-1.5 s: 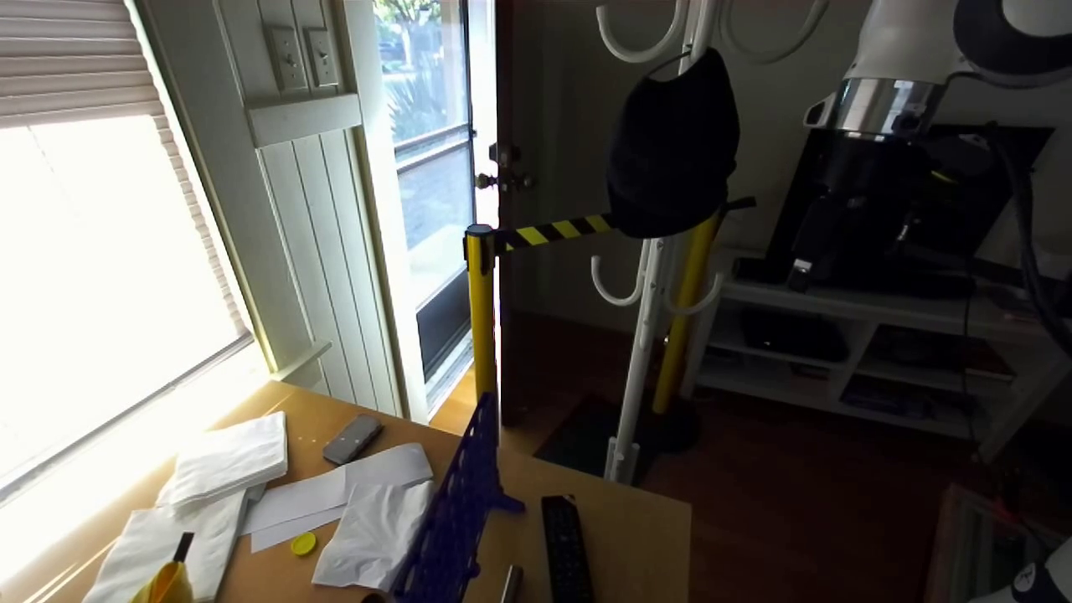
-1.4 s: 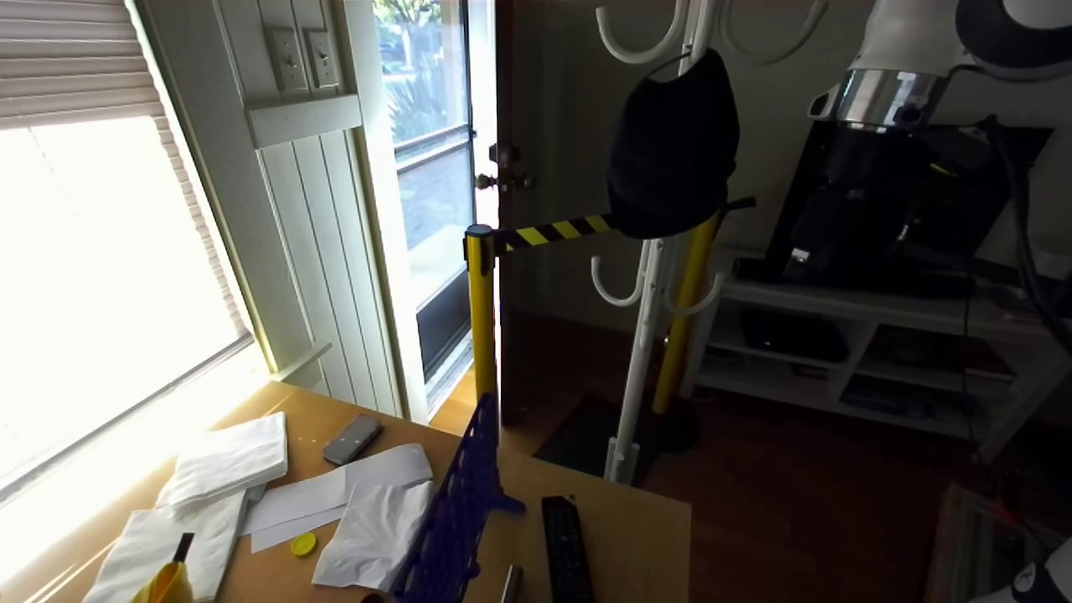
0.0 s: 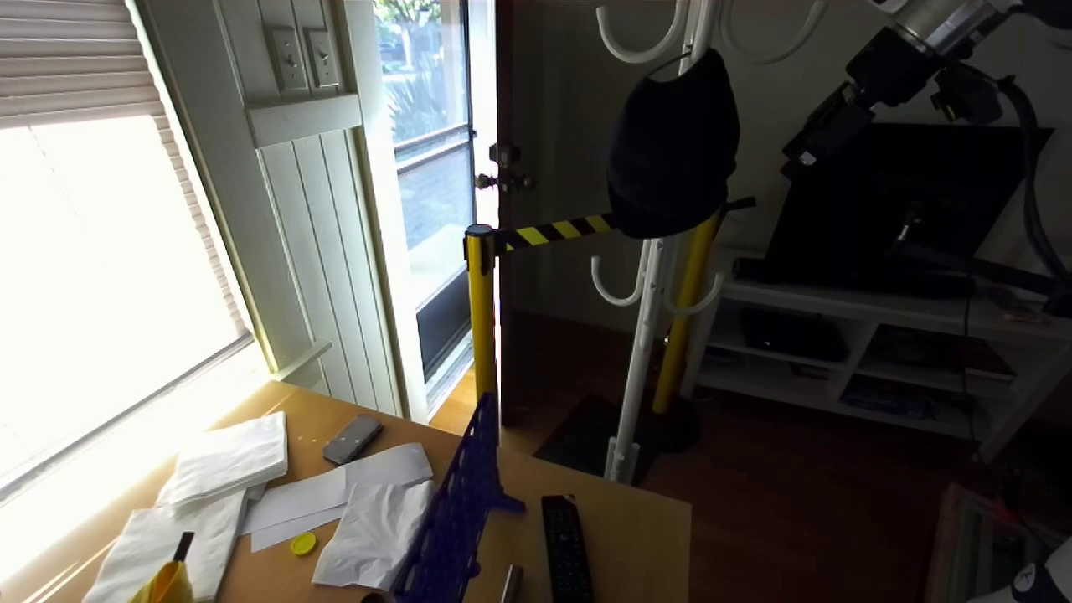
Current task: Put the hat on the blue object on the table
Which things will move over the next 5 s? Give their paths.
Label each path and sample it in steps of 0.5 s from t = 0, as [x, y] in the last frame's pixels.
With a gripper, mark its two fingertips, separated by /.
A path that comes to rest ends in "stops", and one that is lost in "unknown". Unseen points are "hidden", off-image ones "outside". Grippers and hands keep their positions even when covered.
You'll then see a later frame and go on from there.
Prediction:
black two-finger gripper: [786, 154]/[786, 174] [770, 145]/[773, 176] [758, 153]/[762, 186] [751, 160]/[757, 192] [745, 166]/[754, 198] [738, 168]/[747, 200] [723, 174]/[733, 206] [720, 182]/[728, 207] [718, 193]/[723, 203] [713, 197]/[715, 202] [705, 195]/[706, 200]

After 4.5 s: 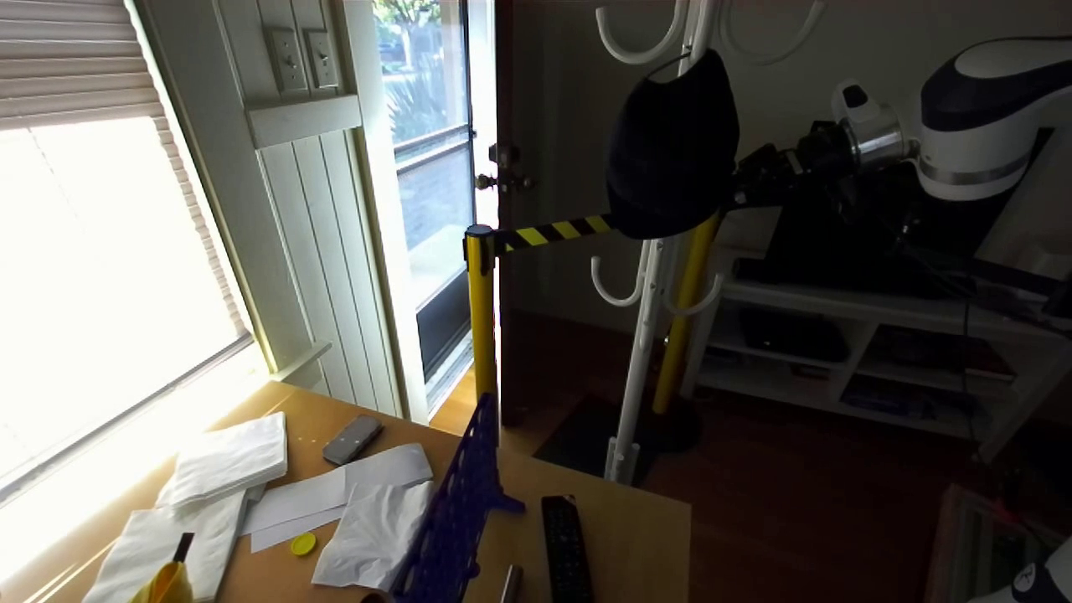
black baseball cap: [672, 149] [665, 145] [673, 115] [686, 80] [711, 55] [749, 50] [735, 127] [721, 205] [705, 300] [637, 441] [544, 513]
black two-finger gripper: [714, 198]/[715, 203] [705, 195]/[707, 200] [718, 166]/[720, 171] [737, 129]/[739, 134] [771, 90]/[773, 97] [810, 76]/[814, 83] [804, 161]/[809, 166] [798, 246]/[804, 250] [787, 342]/[794, 345] [732, 427]/[740, 428] [658, 455]/[667, 456]

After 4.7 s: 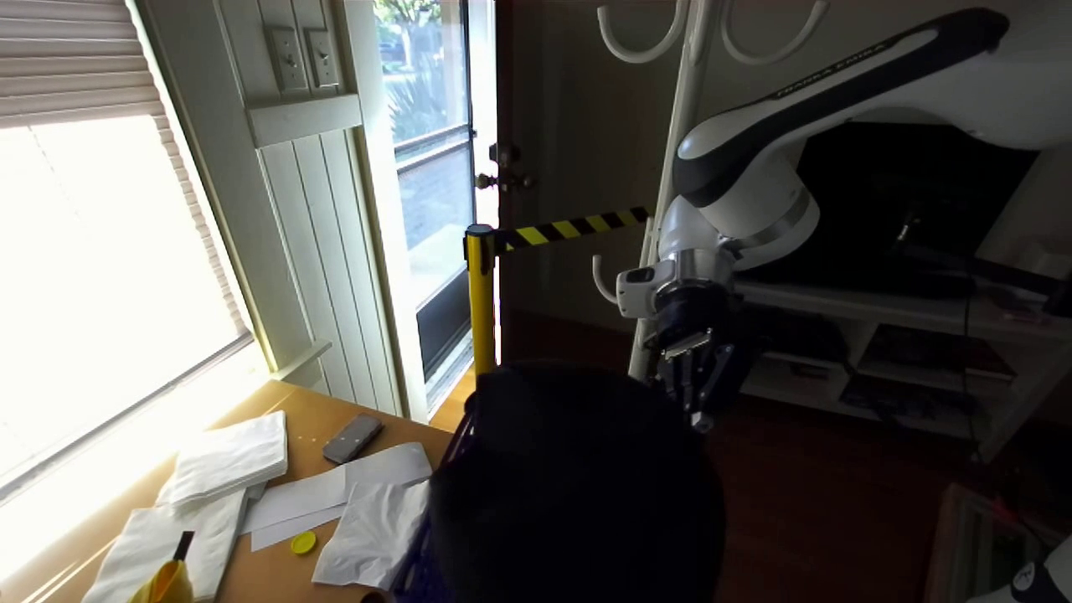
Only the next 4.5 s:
black baseball cap: [578, 504] [515, 521] [487, 541] [462, 561] [474, 575] [488, 587] [486, 597] stops
black two-finger gripper: [690, 444]/[699, 444] [629, 464]/[639, 466] [600, 487]/[610, 488] [573, 509]/[583, 511] [573, 536]/[583, 537] [576, 563]/[586, 564] [558, 562]/[583, 572] [520, 461]/[567, 465] [528, 413]/[595, 420] [586, 379]/[666, 398]

